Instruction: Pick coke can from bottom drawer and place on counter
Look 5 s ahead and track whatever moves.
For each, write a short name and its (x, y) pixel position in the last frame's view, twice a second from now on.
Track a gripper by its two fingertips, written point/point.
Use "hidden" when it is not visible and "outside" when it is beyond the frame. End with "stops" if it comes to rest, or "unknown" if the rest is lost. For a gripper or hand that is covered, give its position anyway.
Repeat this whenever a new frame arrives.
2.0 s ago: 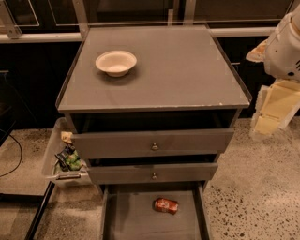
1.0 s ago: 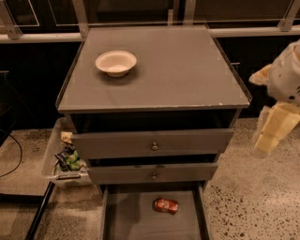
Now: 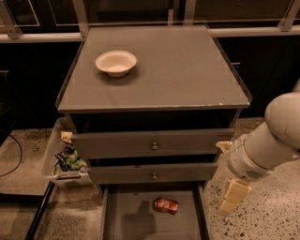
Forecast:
robot gripper with yellow fingers: (217, 144)/(223, 213) (215, 147)/(220, 214) (209, 154)/(212, 217) (202, 159)/(203, 219) (195, 164)/(195, 222) (193, 169)/(193, 224) (202, 173)/(202, 225) (199, 174)/(196, 223) (196, 176)/(191, 224) (193, 179)/(188, 226) (189, 183)/(185, 227)

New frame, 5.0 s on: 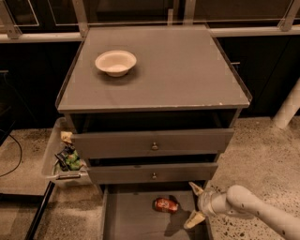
red coke can: (166, 206) (166, 206) (166, 206) (166, 206) (166, 206) (166, 206) (165, 206) (165, 207) (166, 207) (168, 206) (175, 207)
robot gripper with yellow fingers: (189, 183)/(185, 227) (183, 188)/(181, 229) (179, 189)/(178, 229) (175, 189)/(175, 228) (171, 189)/(170, 227) (170, 193)/(168, 224) (169, 198)/(166, 217) (168, 199)/(166, 216) (168, 199)/(167, 215) (169, 199)/(168, 214) (176, 199)/(175, 215)

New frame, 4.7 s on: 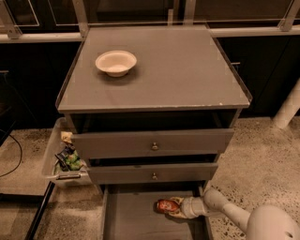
red coke can: (168, 206) (178, 208) (186, 206) (192, 203) (199, 200) (199, 199) (198, 190) (201, 176) (202, 162) (201, 151) (199, 141)
robot gripper with yellow fingers: (170, 199)/(168, 214) (180, 200)/(178, 216) (187, 198)/(186, 214) (194, 194)/(193, 212) (201, 191)/(200, 209) (200, 189)/(199, 208) (198, 180)/(200, 200) (201, 164)/(204, 187) (202, 150)/(206, 173) (199, 139)/(204, 162) (197, 128)/(203, 151)

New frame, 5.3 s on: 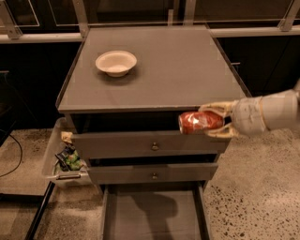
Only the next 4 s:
red coke can: (202, 122) (196, 85) (195, 81) (182, 82) (182, 78) (187, 70) (189, 67) (188, 72) (188, 76)
robot gripper with yellow fingers: (199, 109)/(206, 134) (195, 71)/(202, 96) (193, 67)/(200, 93) (182, 69)/(187, 92) (182, 66)/(186, 87) (188, 59)/(191, 79) (190, 57)/(192, 77) (189, 59)/(193, 83) (188, 61)/(194, 90)

